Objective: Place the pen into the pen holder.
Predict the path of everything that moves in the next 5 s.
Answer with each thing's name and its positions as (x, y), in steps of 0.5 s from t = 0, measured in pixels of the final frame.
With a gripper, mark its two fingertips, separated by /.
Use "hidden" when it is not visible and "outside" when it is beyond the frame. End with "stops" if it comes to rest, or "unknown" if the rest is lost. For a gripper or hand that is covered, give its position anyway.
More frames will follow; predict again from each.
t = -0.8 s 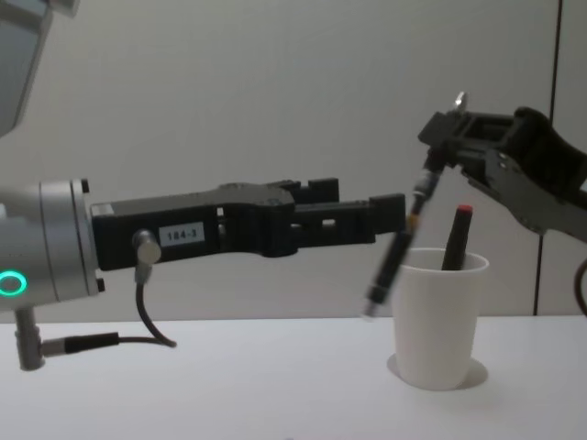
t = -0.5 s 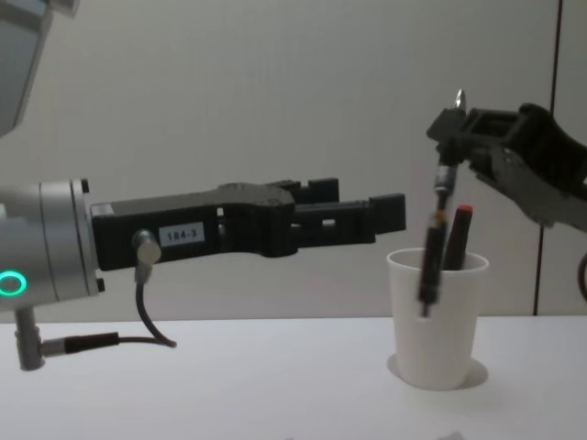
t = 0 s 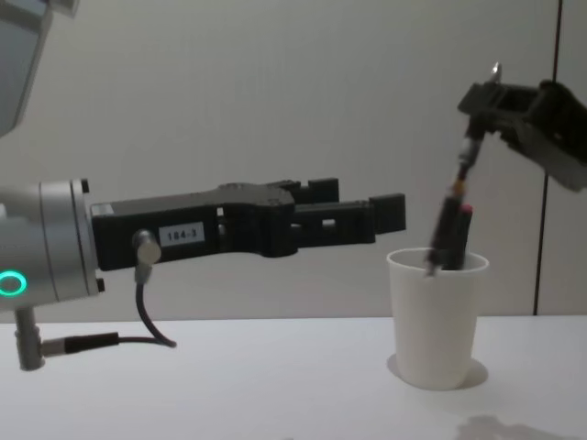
black pen with silver tip: (464, 168) (488, 135) (504, 112) (492, 128) (473, 151) (449, 220) (438, 294) stops
left gripper: (398, 212)/(332, 192) (398, 212)/(332, 192) (398, 212)/(332, 192) (398, 212)/(332, 192) (398, 212)/(332, 192) (398, 212)/(332, 192) (398, 212)/(332, 192) (398, 212)/(332, 192) (396, 215)/(329, 195) (394, 218)/(325, 198) (389, 225)/(317, 203)
right gripper: (469, 99)/(487, 96) (488, 70)/(505, 66) (501, 52)/(517, 46) (486, 71)/(502, 66) (466, 97)/(481, 92) (439, 125)/(460, 123) (421, 136)/(462, 137) (413, 132)/(476, 135) (441, 133)/(511, 137) (477, 136)/(551, 140) (504, 150)/(582, 154)

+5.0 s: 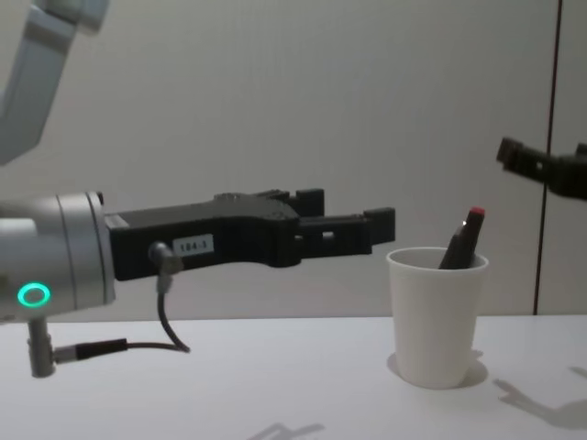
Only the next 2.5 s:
left gripper: (389, 225)/(317, 203) (366, 232)/(290, 207) (340, 235)/(260, 208) (311, 229)/(227, 201) (294, 224)/(208, 195) (293, 223)/(207, 195)
right gripper: (504, 150)/(582, 154) (506, 206)/(585, 200) (507, 241)/(585, 229) stops

